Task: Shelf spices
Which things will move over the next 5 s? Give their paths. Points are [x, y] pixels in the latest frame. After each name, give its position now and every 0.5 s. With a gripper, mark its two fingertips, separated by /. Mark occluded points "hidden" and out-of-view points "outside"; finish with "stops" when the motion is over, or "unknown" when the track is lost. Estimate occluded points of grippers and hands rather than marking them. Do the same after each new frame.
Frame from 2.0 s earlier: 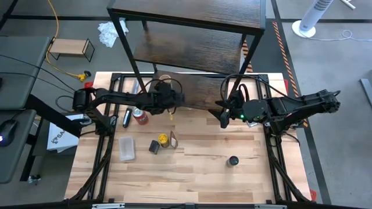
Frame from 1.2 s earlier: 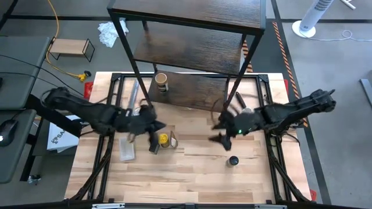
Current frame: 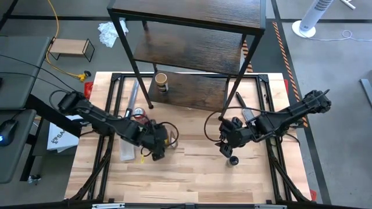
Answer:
yellow-lidded spice jar: [164, 140] hidden hidden hidden hidden hidden [173, 89] stops
robot's left gripper: [162, 134]/[166, 147] [162, 134]/[164, 147] [163, 135]/[166, 145] [166, 117]/[171, 125] [170, 85]/[176, 90] [169, 83]/[176, 89] [172, 81]/[180, 88] [166, 95]/[173, 105] [156, 133]/[161, 144] [146, 139]/[153, 148] [144, 141]/[151, 149]
robot's right gripper: [216, 144]/[220, 134] [215, 141]/[220, 131] [215, 141]/[220, 130] [214, 140]/[220, 129] [212, 134]/[219, 125] [210, 133]/[216, 124] [209, 132]/[216, 124] [209, 131]/[216, 123] [213, 138]/[218, 128] [212, 136]/[218, 127] [226, 147]/[232, 137]

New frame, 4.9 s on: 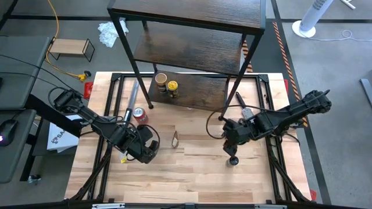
black-lidded spice jar: [233, 161] [233, 161] hidden hidden hidden hidden [183, 105] hidden hidden hidden hidden
robot's left gripper: [144, 142]/[151, 150] [144, 141]/[152, 149] [146, 137]/[153, 145] [146, 135]/[154, 143] [147, 135]/[154, 143] [149, 111]/[156, 120] [136, 92]/[144, 99] [138, 95]/[145, 102] [138, 95]/[145, 102] [139, 97]/[146, 105] [141, 102]/[148, 110]
robot's right gripper: [223, 145]/[229, 135] [230, 152]/[240, 147] [225, 162]/[236, 159] [225, 165]/[236, 161] [225, 164]/[234, 161] [207, 146]/[213, 142] [182, 106]/[188, 101] [183, 97]/[189, 93] [183, 95]/[193, 88] [185, 99]/[194, 90] [198, 140]/[208, 132]

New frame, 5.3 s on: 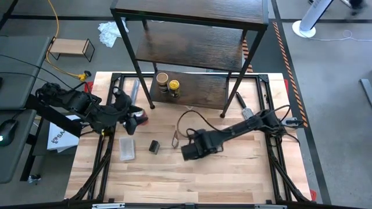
black-lidded spice jar: hidden hidden [205, 158] [203, 160] [199, 143] [195, 122] [191, 100] [191, 96] stops
robot's left gripper: [142, 109]/[148, 118] [145, 109]/[148, 120] [145, 111]/[147, 122] [145, 111]/[147, 121] [146, 100]/[149, 111] [140, 88]/[144, 98] stops
robot's right gripper: [195, 152]/[207, 149] [202, 146]/[214, 150] [204, 148]/[215, 153] [202, 152]/[212, 156] [181, 130]/[188, 129] [190, 88]/[198, 87] [187, 91]/[194, 90] [188, 90]/[195, 89] [184, 93]/[194, 91] stops

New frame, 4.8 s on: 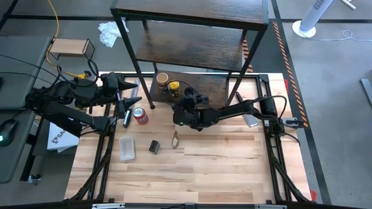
robot's left gripper: [138, 86]/[142, 97] [138, 86]/[141, 97] [134, 86]/[138, 96] [133, 86]/[137, 97] [131, 84]/[135, 94] [131, 85]/[135, 93] [131, 84]/[135, 92] stops
robot's right gripper: [182, 92]/[193, 89] [181, 93]/[192, 90] [185, 96]/[196, 93] [183, 106]/[193, 101] [202, 112]/[209, 111] [201, 100]/[201, 100] [193, 97]/[193, 97] [188, 92]/[188, 92] [188, 101]/[188, 101] [185, 101]/[185, 101] [184, 93]/[184, 93]

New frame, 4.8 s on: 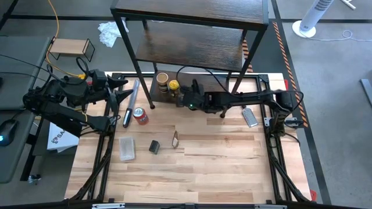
small spice packet: [175, 140] [175, 140] [175, 140] [175, 140] [175, 140] [175, 140] [175, 140] [159, 119] [156, 99] hidden hidden
robot's left gripper: [129, 82]/[135, 90] [131, 85]/[135, 94] [142, 111]/[145, 119] [158, 129]/[165, 134] [163, 134]/[172, 137] [166, 139]/[175, 141] [170, 142]/[177, 143] [161, 123]/[161, 123] [154, 102]/[154, 102] [152, 96]/[152, 96] [156, 92]/[156, 92]
robot's right gripper: [185, 98]/[185, 98] [185, 99]/[185, 99] [197, 112]/[197, 112] [221, 120]/[225, 115] [234, 131]/[241, 126] [233, 133]/[241, 129] [233, 133]/[241, 129] [232, 131]/[240, 128] [230, 130]/[238, 127] stops

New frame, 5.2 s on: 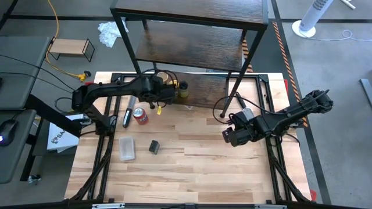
robot's left gripper: [156, 93]/[156, 93] [155, 91]/[157, 91] [151, 83]/[157, 84] [150, 81]/[157, 83] [154, 83]/[161, 86] [153, 113]/[153, 113] [151, 107]/[151, 107] [157, 110]/[157, 110] [153, 104]/[153, 104] [157, 101]/[157, 101] [157, 96]/[157, 96]
robot's right gripper: [228, 131]/[235, 127] [227, 131]/[234, 128] [226, 130]/[234, 127] [225, 130]/[233, 127] [225, 131]/[233, 127] [225, 130]/[233, 127] [222, 126]/[230, 123] stops

